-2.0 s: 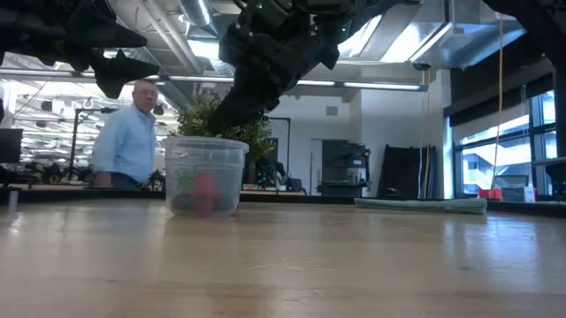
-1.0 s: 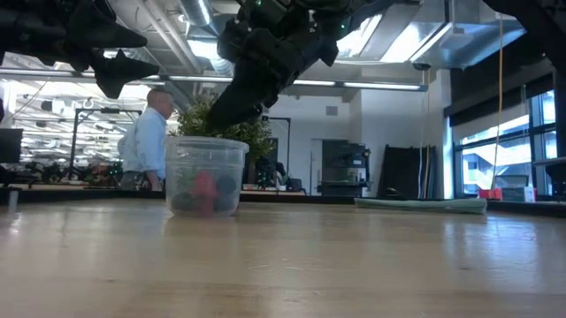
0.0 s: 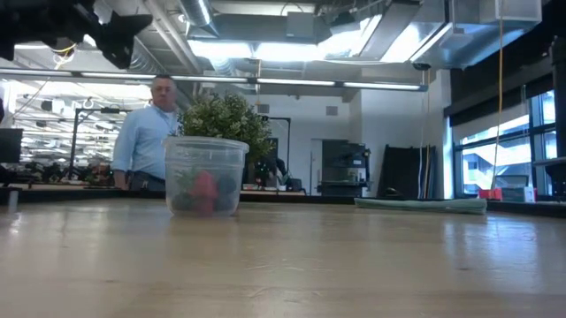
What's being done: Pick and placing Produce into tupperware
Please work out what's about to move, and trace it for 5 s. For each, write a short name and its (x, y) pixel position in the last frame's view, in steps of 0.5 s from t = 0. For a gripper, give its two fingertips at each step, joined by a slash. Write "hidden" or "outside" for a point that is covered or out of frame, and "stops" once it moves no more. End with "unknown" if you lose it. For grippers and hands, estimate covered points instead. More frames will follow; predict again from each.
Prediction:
robot's left gripper: (152, 20)/outside outside (77, 7)/outside outside outside outside outside outside outside outside outside
robot's right gripper: outside outside outside/(402, 13) outside/(400, 7) outside/(393, 14) outside/(393, 15) outside/(397, 10) stops

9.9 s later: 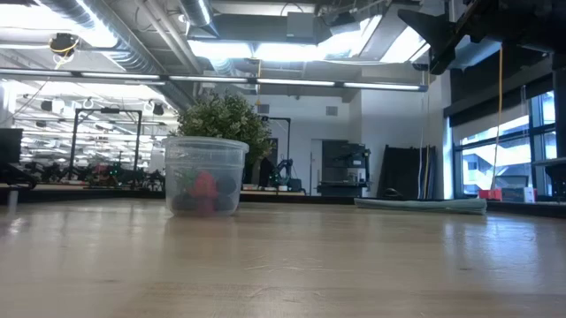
robot's left gripper: outside outside (63, 117)/(49, 113) (209, 120)/(209, 117) (217, 138)/(218, 136) (217, 135)/(218, 127) (109, 18)/outside outside outside outside outside

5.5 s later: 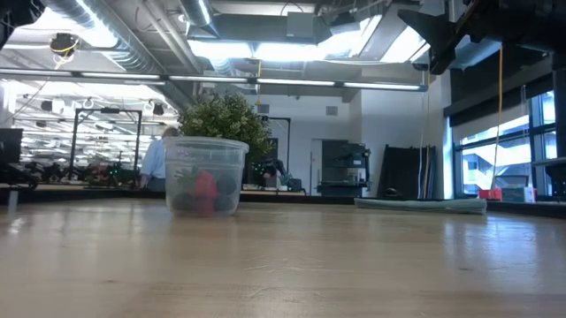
robot's left gripper: outside outside outside outside outside outside outside outside (175, 92)/(173, 89) (204, 132)/(203, 130) (217, 131)/(217, 128)

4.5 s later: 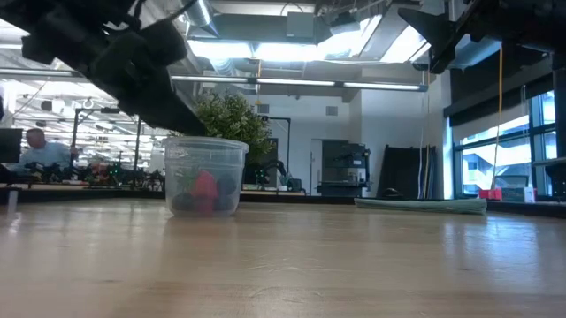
robot's left gripper: (204, 132)/(203, 130) (217, 131)/(217, 128) (223, 121)/(223, 113) (233, 64)/(234, 41) (209, 33)/(207, 13) (161, 42)/(164, 31) (154, 68)/(156, 58) (158, 91)/(160, 82) (159, 102)/(161, 93) stops
robot's right gripper: outside/(397, 10) outside/(397, 11) outside/(397, 11) outside/(396, 11) outside/(366, 19) (419, 3)/(415, 19) (431, 36)/(427, 51) (435, 50)/(430, 65) (433, 64)/(428, 79) (428, 97)/(427, 114) (430, 125)/(440, 131)

